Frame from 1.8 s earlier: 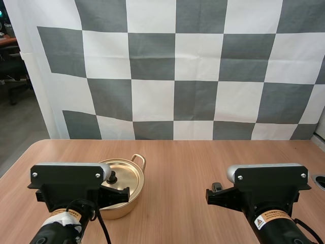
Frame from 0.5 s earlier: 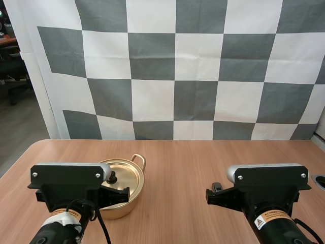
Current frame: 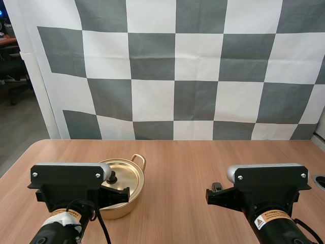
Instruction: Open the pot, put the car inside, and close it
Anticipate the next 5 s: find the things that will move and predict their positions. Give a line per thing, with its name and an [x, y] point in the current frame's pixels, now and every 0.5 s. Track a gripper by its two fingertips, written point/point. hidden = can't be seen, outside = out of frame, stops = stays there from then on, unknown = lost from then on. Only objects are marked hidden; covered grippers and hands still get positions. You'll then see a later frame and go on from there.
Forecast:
robot's left gripper: [99, 171]/[99, 171] [99, 171]/[99, 171] [99, 171]/[99, 171] [98, 170]/[98, 170] [89, 143]/[89, 143] [50, 43]/[50, 43] [59, 5]/[59, 5] [88, 102]/[88, 102] [79, 151]/[85, 154] [68, 130]/[99, 147] [91, 158]/[119, 168]
robot's right gripper: [237, 173]/[237, 173] [237, 173]/[237, 173] [235, 173]/[235, 173] [230, 173]/[230, 173] [242, 154]/[242, 154] [250, 98]/[250, 98] [256, 66]/[256, 66] [242, 86]/[242, 86] [234, 117]/[234, 117] [232, 120]/[232, 120] [231, 128]/[231, 128]

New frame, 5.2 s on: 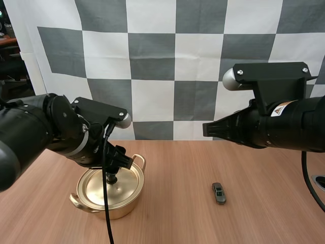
gold lid with black knob: [111, 184] [111, 184] [111, 184] [111, 184] [111, 184] [111, 183] [111, 183] [110, 182] [108, 178] [107, 163] [105, 117]
robot's left gripper: [94, 154]/[121, 164] [101, 165]/[125, 172] [102, 168]/[126, 175] [103, 169]/[126, 177] [104, 169]/[127, 177] [106, 171]/[129, 178] [107, 176]/[129, 184] [105, 182]/[117, 185] [104, 174]/[114, 177] [107, 158]/[116, 160] [104, 109]/[115, 112]
robot's right gripper: [231, 128]/[231, 128] [230, 138]/[230, 138] [230, 138]/[230, 138] [230, 141]/[230, 141] [230, 141]/[230, 141] [230, 143]/[230, 143] [230, 144]/[230, 144] [230, 143]/[230, 143] [230, 143]/[230, 143] [230, 143]/[230, 143] [242, 124]/[242, 124]

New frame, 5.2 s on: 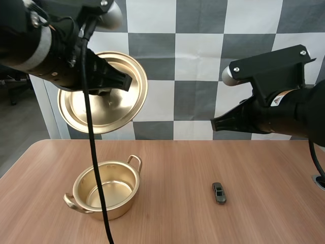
gold lid with black knob: [103, 93] [99, 87] [94, 81] [90, 75] [90, 75] [90, 75] [90, 75] [90, 75] [90, 75] [84, 72] [58, 67]
small gray toy car: [219, 193] [219, 193] [219, 193] [219, 193] [219, 193] [219, 193] [219, 193] [219, 193] [220, 193] [220, 178] [202, 152]
robot's left gripper: [96, 81]/[109, 85] [78, 64]/[95, 70] [80, 63]/[97, 69] [81, 64]/[98, 70] [80, 64]/[97, 70] [80, 64]/[97, 70] [80, 64]/[97, 70] [80, 64]/[97, 70] [80, 64]/[97, 70] [77, 63]/[94, 69] [30, 57]/[55, 67]
robot's right gripper: [241, 114]/[241, 114] [226, 156]/[226, 156] [213, 161]/[238, 157] [211, 165]/[236, 159] [209, 175]/[233, 168] [211, 188]/[233, 181] [210, 197]/[231, 189] [209, 200]/[229, 191] [214, 200]/[223, 195] [215, 182]/[225, 177] [193, 148]/[203, 143]

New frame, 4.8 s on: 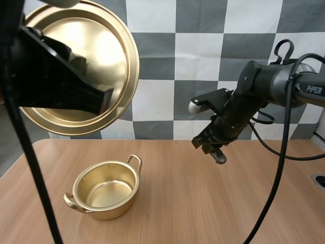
gold lid with black knob: [74, 68] [33, 67] [6, 66] stops
small gray toy car: [217, 154] [179, 149] [143, 160] [135, 171] [122, 176] [111, 185] [108, 191] [107, 191] [107, 187] [106, 189] [100, 199]
robot's left gripper: [60, 58]/[80, 67] outside/[29, 69] outside outside outside stops
robot's right gripper: [205, 151]/[215, 146] [167, 139]/[176, 135] [127, 155]/[135, 150] [121, 173]/[128, 168] [102, 166]/[109, 162] [97, 182]/[104, 178] [92, 194]/[99, 189] [96, 193]/[102, 187] [93, 190]/[100, 184] [100, 185]/[107, 179] [98, 187]/[106, 182]

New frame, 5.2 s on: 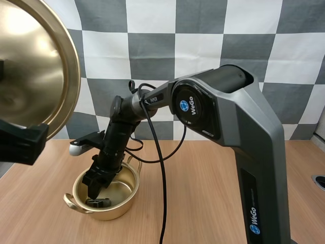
gold lid with black knob: [4, 65] [4, 65] [7, 70] [57, 137] [91, 147] [101, 169] [106, 176] [107, 181] [108, 182] [104, 181] [104, 181]
robot's left gripper: outside outside outside [45, 129]/[61, 136] [87, 135]/[97, 140] [103, 160]/[112, 165] [105, 167]/[113, 172] [107, 172]/[115, 177] [107, 173]/[115, 177] [95, 167]/[117, 178] [94, 153]/[117, 165]
robot's right gripper: [93, 195]/[105, 185] [91, 192]/[105, 181] [95, 175]/[110, 160] [150, 104]/[168, 92] [206, 57]/[235, 43] [238, 30]/[284, 6] [237, 34]/[283, 12] stops

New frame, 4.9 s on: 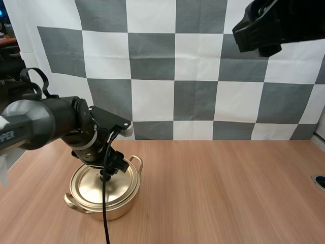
robot's left gripper: [95, 157]/[117, 169] [93, 142]/[117, 154] [96, 147]/[107, 152] [83, 91]/[83, 91] [55, 45]/[55, 45] [66, 84]/[66, 84] [96, 151]/[96, 151] [97, 173]/[97, 173] stops
robot's right gripper: [237, 35]/[283, 13] [234, 35]/[279, 13] [234, 35]/[279, 13] [256, 26]/[257, 26] [283, 54]/[283, 54] [250, 112]/[250, 112] [227, 153]/[227, 153] [223, 163]/[223, 163] [238, 174]/[238, 174] [242, 161]/[242, 161] [239, 174]/[239, 174]

